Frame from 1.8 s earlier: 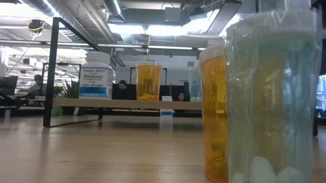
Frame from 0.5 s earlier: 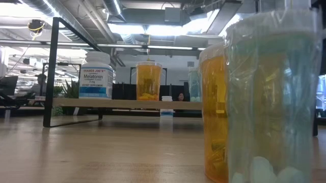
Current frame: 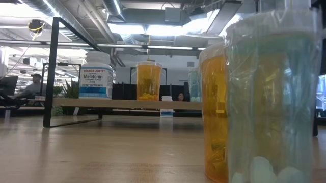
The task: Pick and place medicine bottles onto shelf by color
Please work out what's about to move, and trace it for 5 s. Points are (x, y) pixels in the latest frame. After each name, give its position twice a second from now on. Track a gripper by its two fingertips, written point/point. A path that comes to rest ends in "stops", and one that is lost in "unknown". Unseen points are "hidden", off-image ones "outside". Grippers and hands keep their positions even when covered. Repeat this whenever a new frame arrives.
small reddish pill bottle: hidden hidden (201, 7) (224, 32) hidden hidden hidden hidden hidden hidden hidden
robot's right gripper: outside outside outside (227, 34)/(228, 36) (237, 64)/(238, 65) (242, 77)/(243, 78) (242, 77)/(243, 78) (239, 77)/(240, 78) (239, 77)/(241, 78) (239, 77)/(241, 78) (237, 78)/(239, 79)

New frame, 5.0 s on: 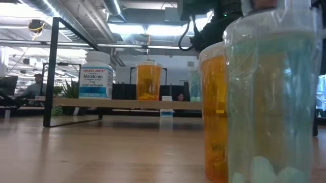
robot's right gripper: (237, 78)/(239, 79) (237, 78)/(239, 79) (238, 77)/(241, 79) (238, 77)/(241, 79) (238, 77)/(240, 79) (238, 77)/(241, 79) (239, 77)/(242, 79) (229, 65)/(233, 68) (216, 40)/(220, 44) outside outside

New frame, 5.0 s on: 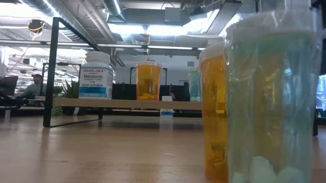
translucent blue pill bottle: (272, 108) (272, 108) (272, 108) (272, 108) (272, 108) (272, 108) (272, 108) (281, 109) (289, 110) (240, 90) (217, 66)
wide amber pill bottle: (242, 113) (242, 113) (242, 113) (242, 113) (242, 113) (242, 113) (242, 113) (247, 113) (252, 113) stops
robot's right gripper: outside outside outside outside outside outside outside outside/(217, 60) outside/(230, 78) (286, 41)/(197, 50) outside

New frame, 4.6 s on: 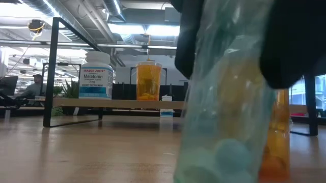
translucent blue pill bottle: (230, 86) (214, 61) (198, 36) (186, 30) (191, 53) (202, 57) (202, 63) (198, 72) (198, 77) (198, 82) (197, 83)
robot's right gripper: (276, 38)/(194, 49) outside outside (179, 23)/(183, 27) (189, 58)/(191, 58) (205, 49)/(207, 48) (197, 56)/(202, 59) (190, 61)/(196, 64) (189, 72)/(195, 74) (189, 77)/(195, 78) (191, 79)/(196, 80)

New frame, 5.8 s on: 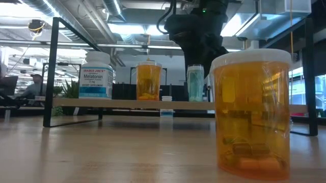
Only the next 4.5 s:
robot's right gripper: (188, 78)/(196, 81) (186, 78)/(195, 81) (181, 76)/(190, 80) (164, 50)/(173, 55) outside outside outside outside outside outside

